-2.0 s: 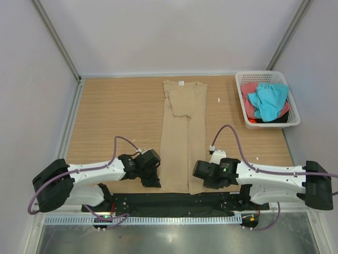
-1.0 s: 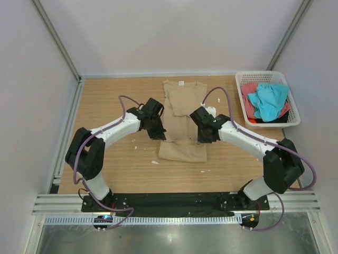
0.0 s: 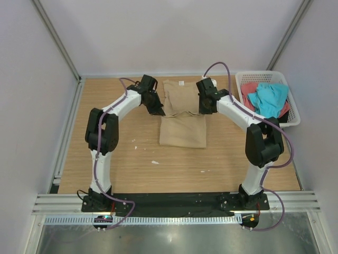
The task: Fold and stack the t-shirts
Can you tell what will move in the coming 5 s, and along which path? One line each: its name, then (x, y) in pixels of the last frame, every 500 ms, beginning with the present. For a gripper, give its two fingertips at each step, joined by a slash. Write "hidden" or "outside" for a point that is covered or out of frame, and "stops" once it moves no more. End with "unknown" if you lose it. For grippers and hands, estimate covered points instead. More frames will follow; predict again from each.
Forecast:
robot's left gripper: (165, 114)/(165, 114) (167, 111)/(167, 111) (161, 113)/(164, 111) (166, 115)/(167, 115) (164, 106)/(167, 105) (154, 127)/(160, 124) (157, 139)/(162, 136) (162, 140)/(162, 140) (160, 146)/(160, 146) (161, 148)/(161, 148) (159, 147)/(164, 144)
robot's right gripper: (204, 113)/(204, 113) (204, 111)/(204, 111) (204, 107)/(206, 107) (201, 111)/(203, 111) (203, 114)/(206, 114) (203, 134)/(211, 136) (199, 140)/(207, 142) (203, 144)/(203, 144) (206, 149)/(206, 149) (206, 151)/(208, 152) (207, 151)/(215, 154)

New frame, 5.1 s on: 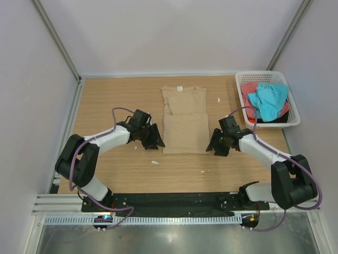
tan t-shirt: (185, 121) (185, 121) (185, 121) (187, 126) (188, 131) (188, 130) (188, 122) (188, 112) (186, 110) stops
robot's left gripper: (159, 148)/(164, 145) (161, 154)/(165, 152) (164, 153)/(165, 152) (162, 154)/(162, 154) (165, 161)/(165, 161) (165, 154)/(165, 154) (163, 117)/(163, 117) (168, 89)/(168, 89) (164, 90)/(164, 90) (162, 91)/(165, 89) (168, 100)/(170, 99)
robot's right gripper: (207, 150)/(214, 154) (208, 153)/(211, 155) (209, 153)/(209, 153) (213, 157)/(213, 157) (215, 161)/(215, 161) (217, 157)/(217, 157) (213, 121)/(213, 121) (212, 95)/(212, 95) (204, 95)/(204, 95) (202, 99)/(210, 101) (200, 110)/(207, 111)

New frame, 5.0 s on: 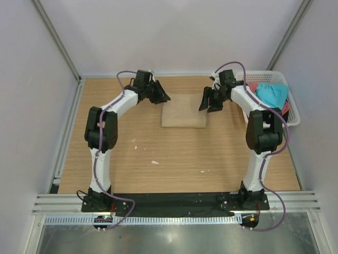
tan t-shirt: (184, 110) (184, 111) (184, 111) (184, 111) (184, 111) (184, 111) (184, 111) (184, 111) (184, 111) (183, 111) (171, 108)
robot's left gripper: (168, 100)/(170, 99) (168, 115)/(170, 114) (166, 112)/(169, 110) (170, 108)/(172, 107) (166, 122)/(168, 121) (166, 109)/(169, 108) (163, 114)/(168, 112) (159, 104)/(164, 102) (163, 108)/(166, 107) (166, 107)/(166, 107) (155, 105)/(155, 105)
robot's right gripper: (200, 110)/(207, 111) (203, 126)/(203, 126) (208, 124)/(212, 125) (200, 111)/(200, 111) (196, 124)/(196, 124) (200, 106)/(201, 107) (206, 108)/(208, 108) (205, 99)/(210, 100) (203, 105)/(208, 106) (200, 110)/(205, 111) (201, 112)/(207, 113)

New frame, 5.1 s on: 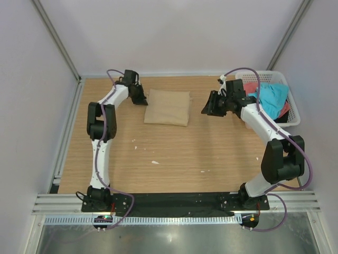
tan t-shirt: (168, 107) (163, 107) (163, 107) (162, 107) (156, 106) (135, 103) (116, 100) (107, 99) (104, 99) stops
robot's left gripper: (147, 104)/(147, 104) (115, 95)/(115, 95) (137, 102)/(140, 101) (143, 104)/(145, 103) (137, 103)/(137, 103) (113, 99)/(113, 99) (94, 101)/(94, 101) (89, 98)/(89, 98) (85, 98)/(85, 98) (81, 99)/(87, 96) (98, 85)/(109, 81)
robot's right gripper: (202, 112)/(207, 113) (201, 113)/(207, 114) (201, 113)/(207, 115) (202, 112)/(207, 114) (202, 115)/(207, 116) (203, 116)/(208, 117) (203, 114)/(208, 116) (202, 116)/(207, 117) (202, 115)/(208, 117) (202, 116)/(208, 117) (201, 110)/(216, 114)

